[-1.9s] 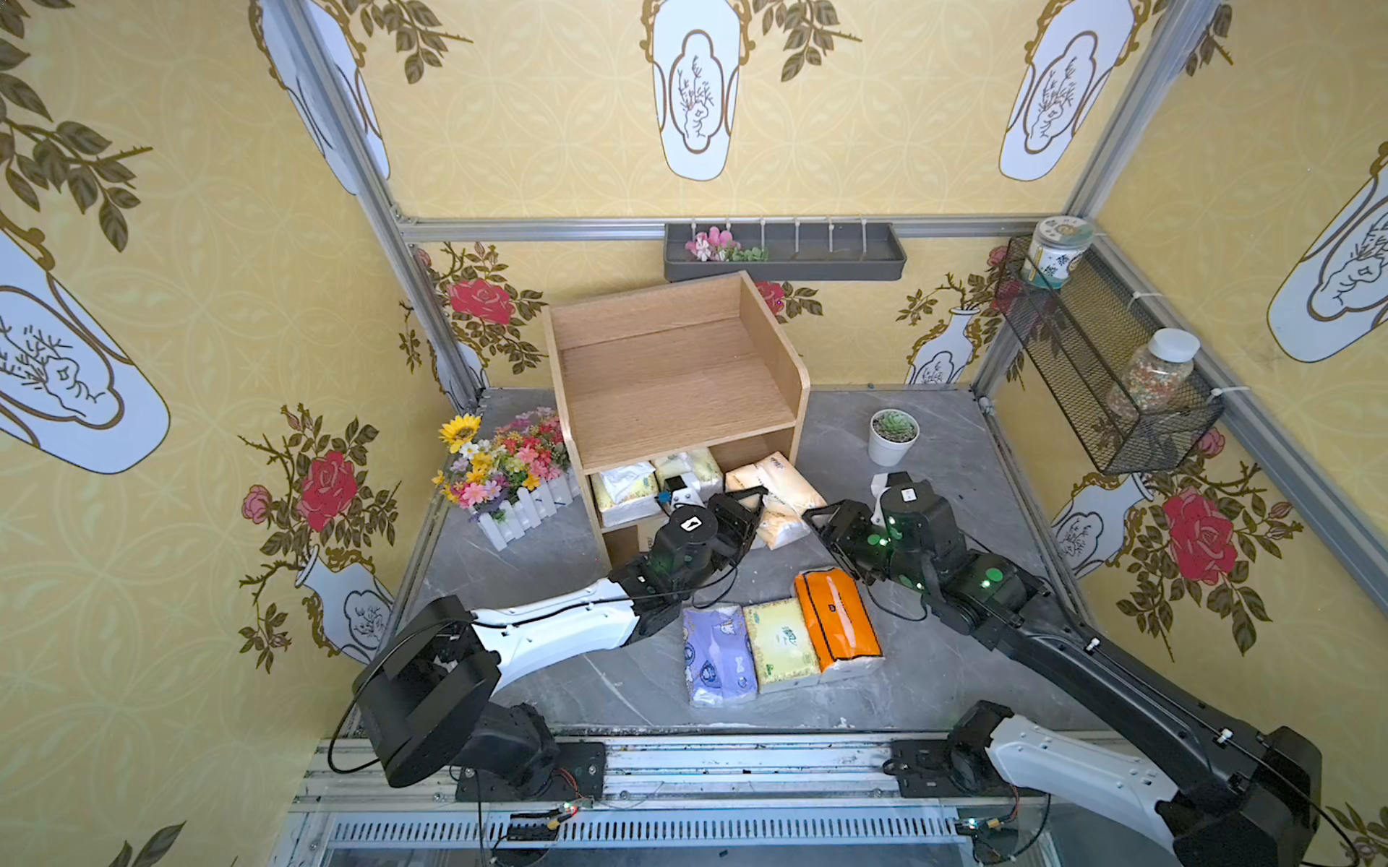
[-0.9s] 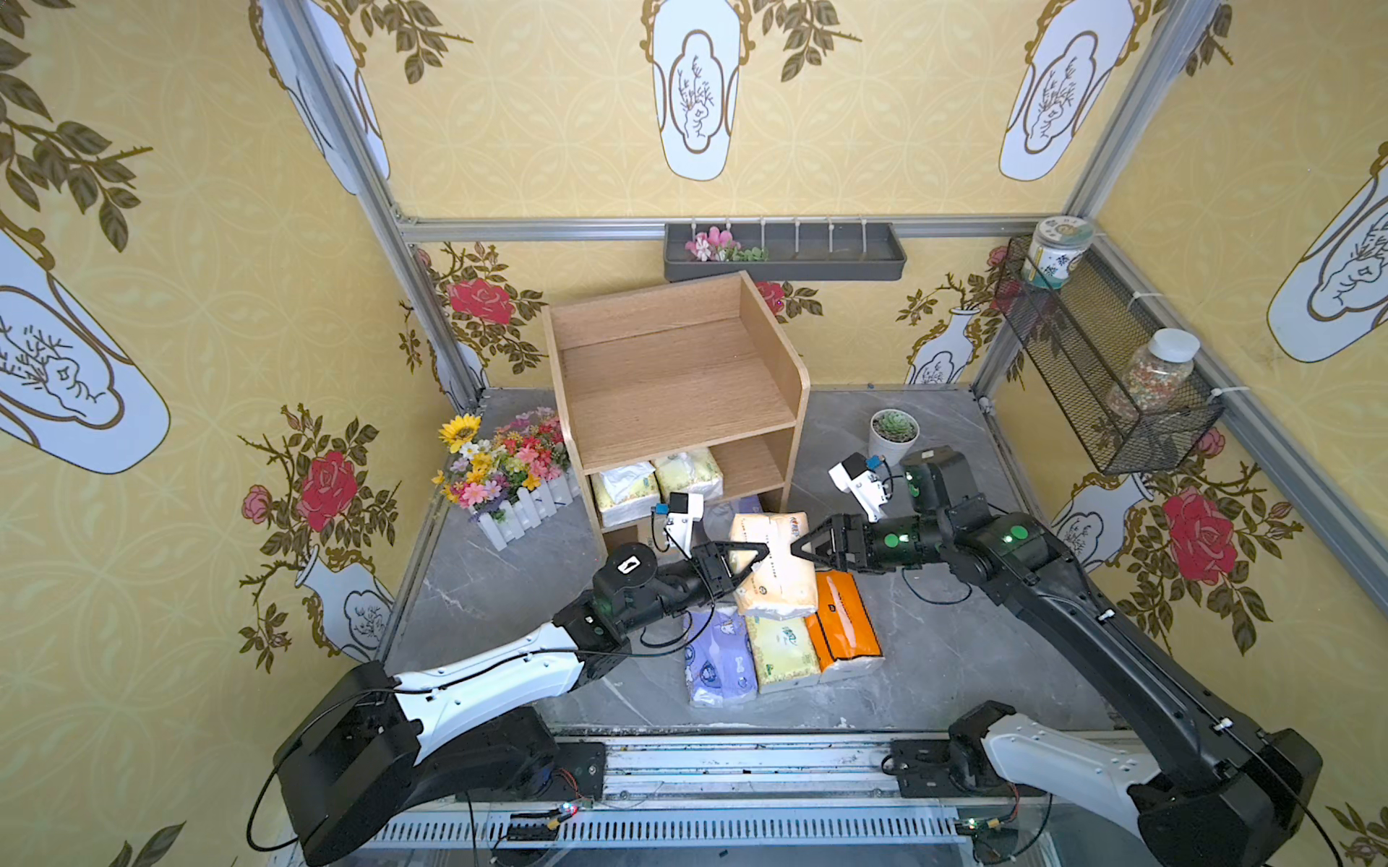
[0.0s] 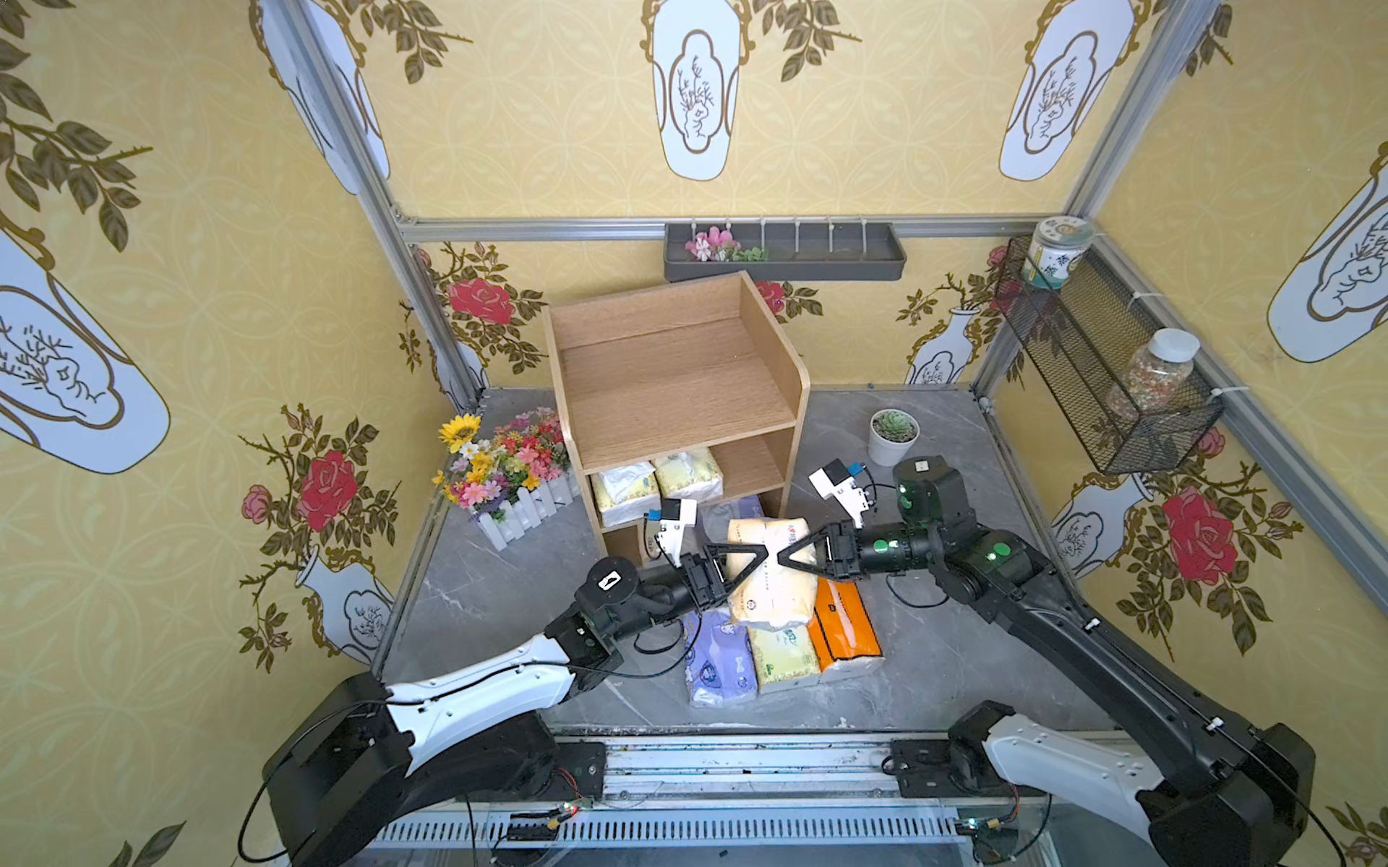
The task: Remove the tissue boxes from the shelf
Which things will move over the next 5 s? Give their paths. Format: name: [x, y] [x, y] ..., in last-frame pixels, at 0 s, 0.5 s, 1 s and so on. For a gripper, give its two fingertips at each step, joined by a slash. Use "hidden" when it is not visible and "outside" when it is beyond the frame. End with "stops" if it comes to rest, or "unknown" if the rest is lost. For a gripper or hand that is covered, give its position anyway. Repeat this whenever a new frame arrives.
peach tissue pack: [772, 570] [744, 616] [673, 641] [640, 660] [643, 666] [648, 663] [648, 663] [659, 665] [669, 666] stops
robot's left gripper: [756, 562]/[766, 552] [647, 567]/[672, 538] [573, 583]/[602, 546] [574, 591]/[604, 554] [580, 595]/[611, 556] [589, 620]/[623, 578] [596, 666]/[638, 625] [631, 666]/[667, 632] [642, 673]/[676, 637] [627, 654]/[659, 612] [608, 628]/[634, 589]
robot's right gripper: [779, 559]/[782, 560] [750, 603]/[757, 602] [669, 636]/[679, 634] [641, 652]/[651, 651] [642, 649]/[671, 643] [688, 625]/[720, 618] [732, 592]/[763, 591] [739, 588]/[770, 587] [738, 588]/[769, 587] [717, 556]/[748, 556] [710, 505]/[740, 511]

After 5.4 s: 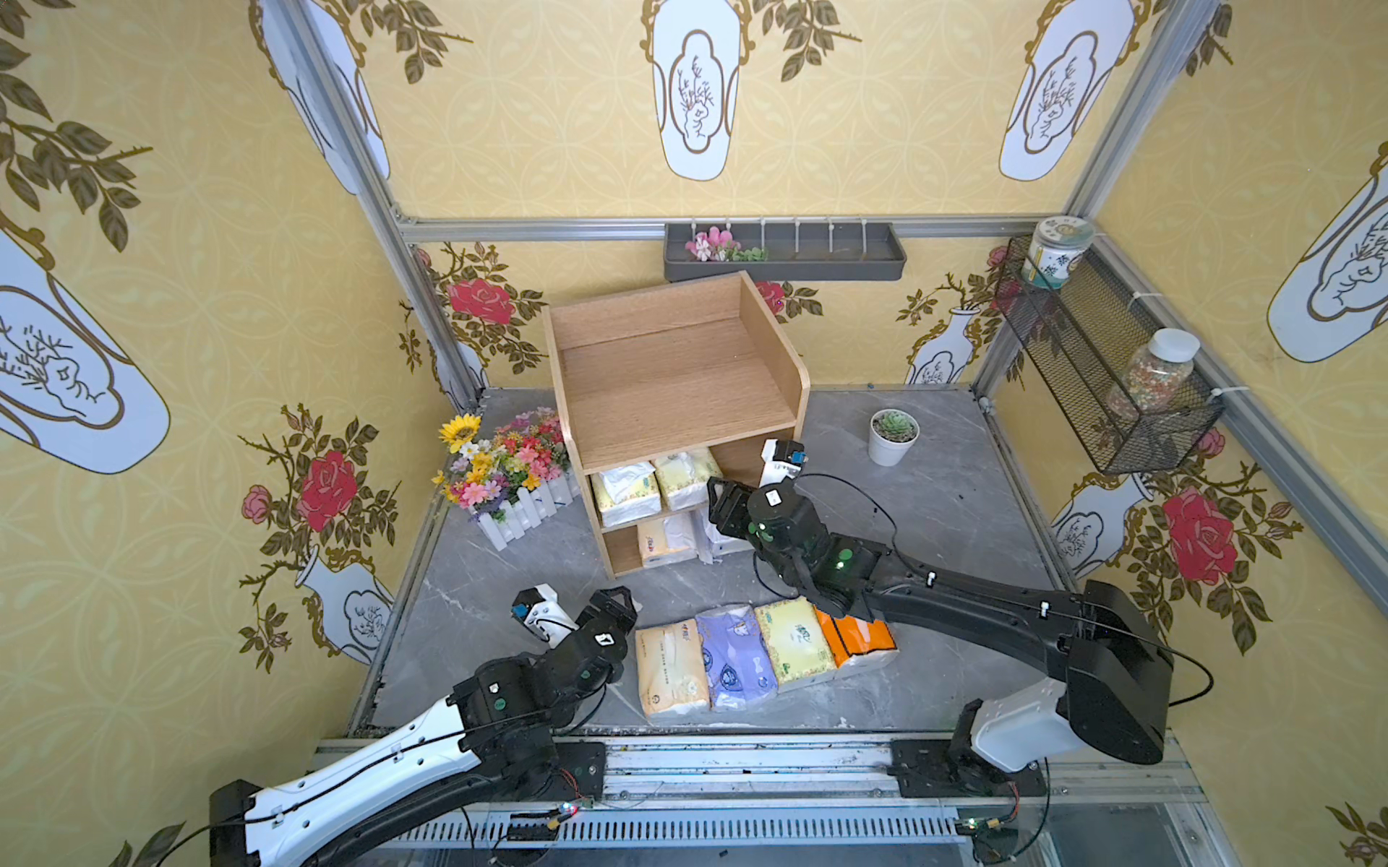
yellow floral tissue pack: [685, 470] [685, 470] [685, 470] [683, 470] [698, 473] [709, 496] [717, 526] [721, 536] [722, 546] [724, 564] [735, 581]
robot's left gripper: [602, 629]/[627, 591] [599, 631]/[623, 592] [595, 631]/[619, 593] [595, 626]/[618, 588] [608, 610]/[628, 568] [651, 567]/[661, 525] [686, 540]/[693, 503] [701, 529]/[706, 507] [703, 521]/[708, 510] [709, 544]/[717, 536] [727, 558]/[733, 553]
robot's right gripper: [711, 481]/[739, 489] [700, 474]/[727, 483] [699, 471]/[724, 479] [704, 475]/[712, 477] [725, 475]/[729, 477] [740, 501]/[744, 502] [747, 532]/[751, 533] [751, 540]/[755, 541] [746, 541]/[774, 542] [760, 550]/[798, 546] [754, 572]/[769, 570]

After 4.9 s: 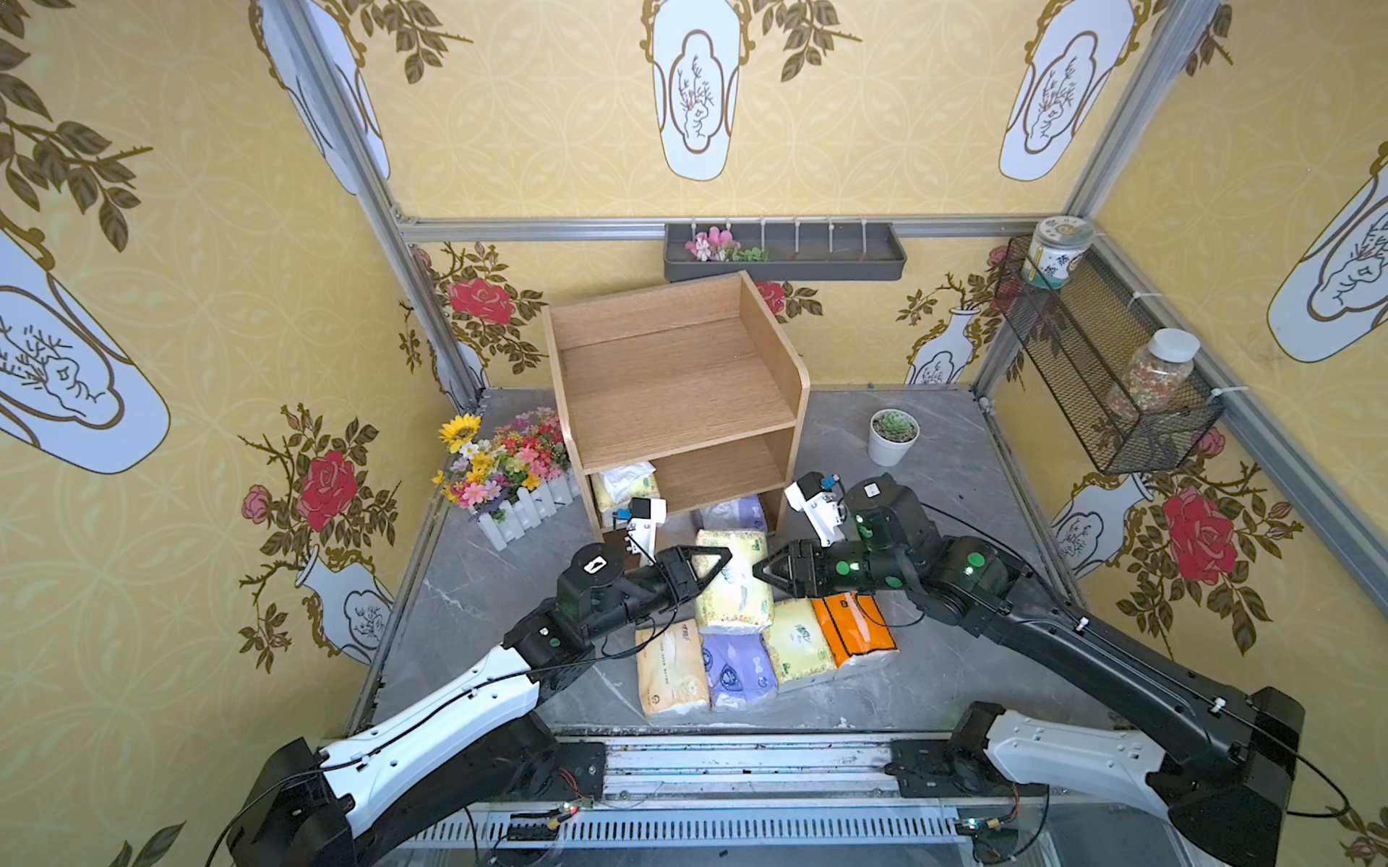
yellow floral tissue pack: [733, 581] [735, 582] [723, 592] [695, 619] [641, 656] [605, 668] [609, 668] [631, 664] stops
robot's left gripper: [723, 558]/[730, 553] [731, 560]/[737, 556] [700, 557]/[723, 538] [587, 556]/[618, 520] [551, 571]/[582, 529] [531, 568]/[553, 520] [535, 569]/[557, 522] [541, 573]/[562, 526] [540, 574]/[559, 526] [545, 578]/[563, 532] [550, 584]/[564, 539]
robot's right gripper: [754, 571]/[772, 569] [754, 576]/[760, 576] [754, 573]/[756, 573] [715, 613]/[716, 613] [662, 643]/[663, 643] [620, 657]/[622, 657] [625, 656]/[627, 656] [655, 653]/[657, 653] [642, 661]/[659, 660] [662, 625]/[684, 623] [671, 539]/[691, 541]

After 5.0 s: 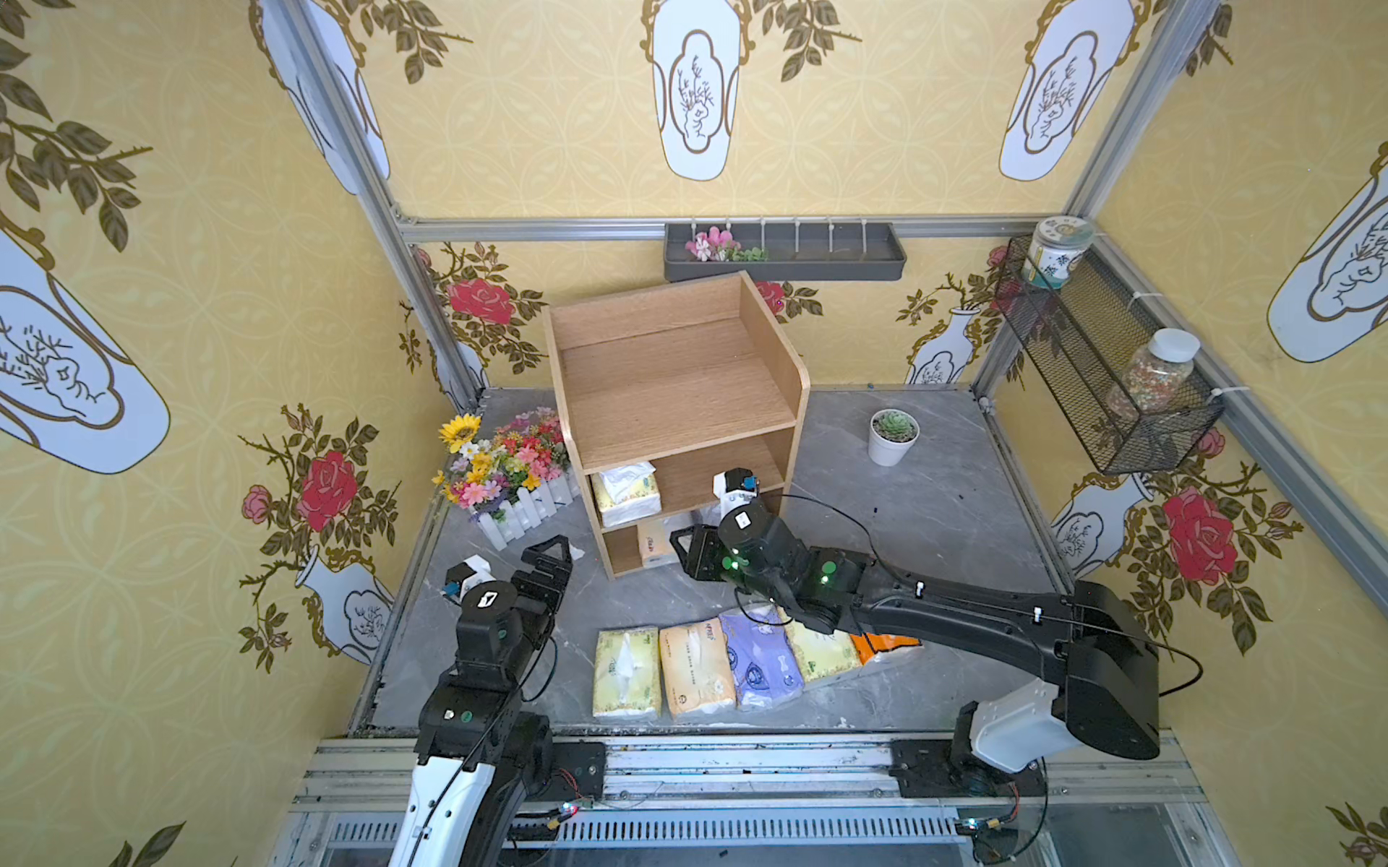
yellow pack with protruding white tissue: [625, 486] [625, 486] [625, 486] [624, 485] [620, 481] [620, 479] [624, 482] [633, 496] [640, 516] [631, 531] [638, 531]
robot's left gripper: [549, 584]/[563, 538] [548, 581]/[562, 536] [549, 581]/[562, 535] [549, 580]/[562, 534] [550, 580]/[564, 534] [551, 580]/[564, 535] [549, 575]/[561, 531] [573, 571]/[576, 528] [600, 560]/[601, 518] [606, 553]/[607, 524] [622, 545]/[625, 530]
robot's right gripper: [671, 537]/[691, 539] [667, 509]/[686, 517] [666, 495]/[682, 507] [654, 489]/[669, 501] [645, 486]/[658, 497] [640, 481]/[648, 488] [646, 483]/[647, 484] [660, 501]/[661, 502] [670, 522]/[671, 522] [656, 548]/[656, 548] [661, 552]/[662, 552]

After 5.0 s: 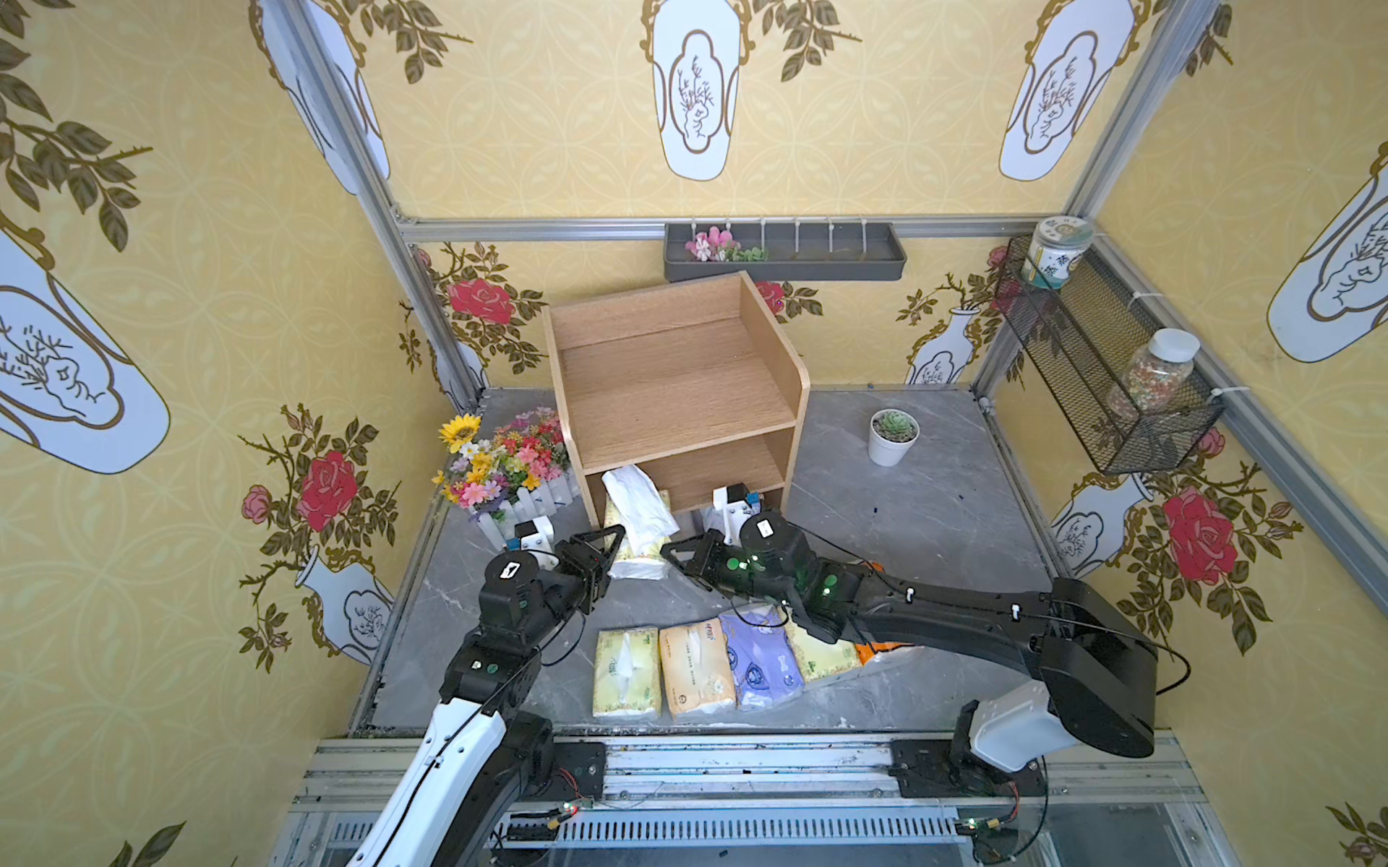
yellow pack with protruding white tissue: [638, 531] [656, 538] [664, 543] [668, 544] [655, 566] [620, 629] [566, 648] [536, 653] [545, 666] [564, 668] [564, 668]
robot's left gripper: [622, 545]/[625, 530] [634, 544]/[637, 532] [649, 548]/[651, 539] [649, 547]/[650, 539] [588, 546]/[603, 514] [515, 564]/[544, 518] [447, 581]/[472, 532] [448, 598]/[472, 547] [456, 598]/[480, 548] [483, 587]/[507, 541] [533, 588]/[550, 548]
robot's right gripper: [661, 552]/[662, 552] [694, 546]/[723, 562] [676, 542]/[695, 555] [669, 538]/[674, 544] [673, 543]/[679, 548] [621, 637]/[636, 634] [559, 646]/[577, 648] [531, 657]/[550, 658] [543, 652]/[582, 650] [594, 615]/[632, 611] [707, 568]/[736, 576]

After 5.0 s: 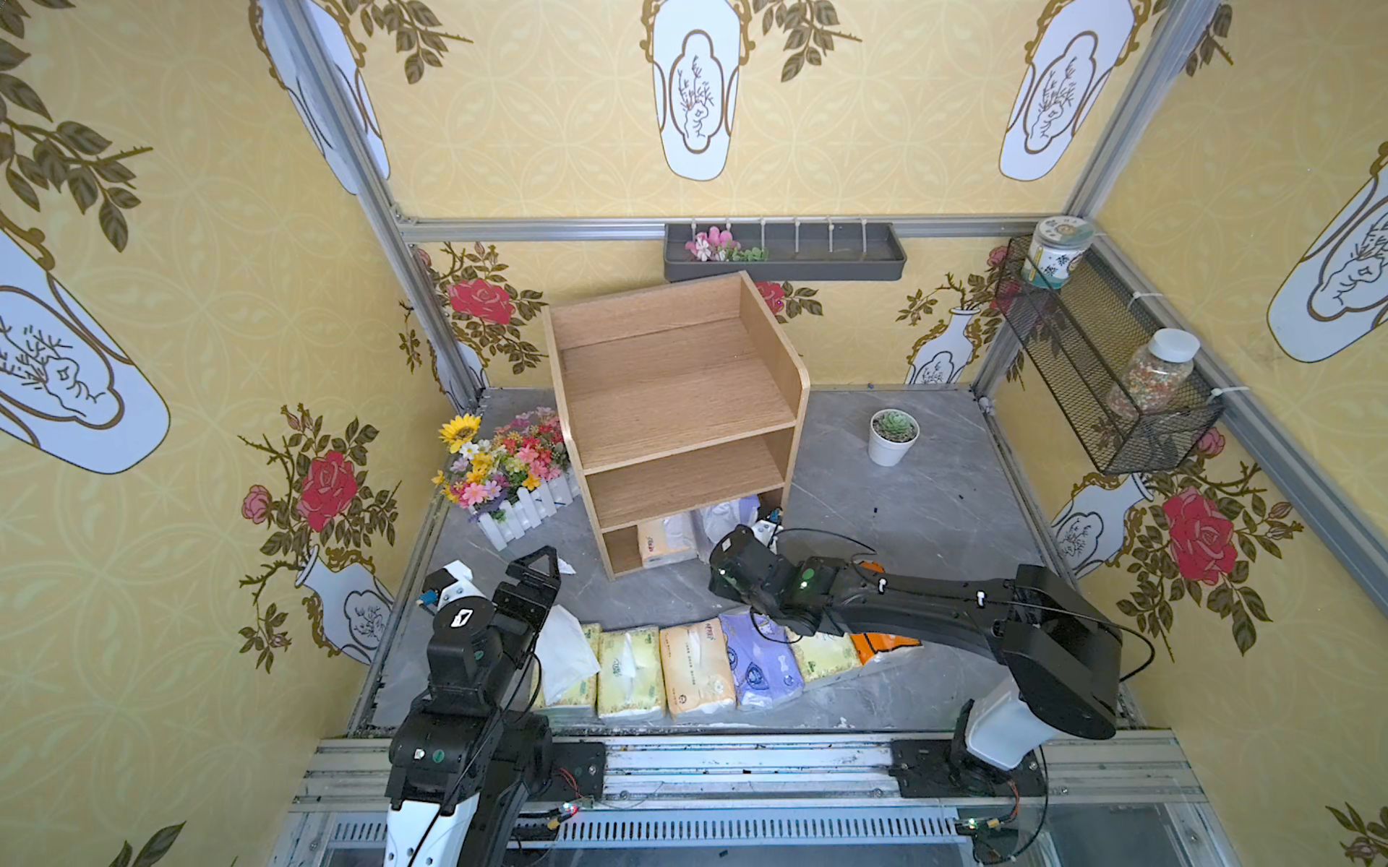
purple pack with protruding white tissue: [731, 516] [731, 516] [731, 516] [732, 517] [737, 519] [741, 522] [755, 528] [774, 548] [788, 554] [800, 548] [809, 542]
robot's left gripper: [535, 589]/[552, 549] [556, 593]/[568, 555] [565, 587]/[577, 550] [567, 585]/[579, 548] [573, 585]/[585, 547] [602, 600]/[610, 562] [673, 596]/[686, 555] [713, 580]/[719, 536] [763, 569]/[764, 523] [774, 547]/[773, 531] [822, 523]/[824, 511]
robot's right gripper: [713, 565]/[742, 573] [752, 530]/[782, 548] [750, 518]/[770, 531] [753, 520]/[765, 529] [756, 524]/[758, 525] [769, 525]/[771, 526] [784, 532]/[785, 533] [803, 550]/[804, 552] [819, 557]/[820, 558] [827, 557]/[828, 558] [888, 520]/[929, 551]

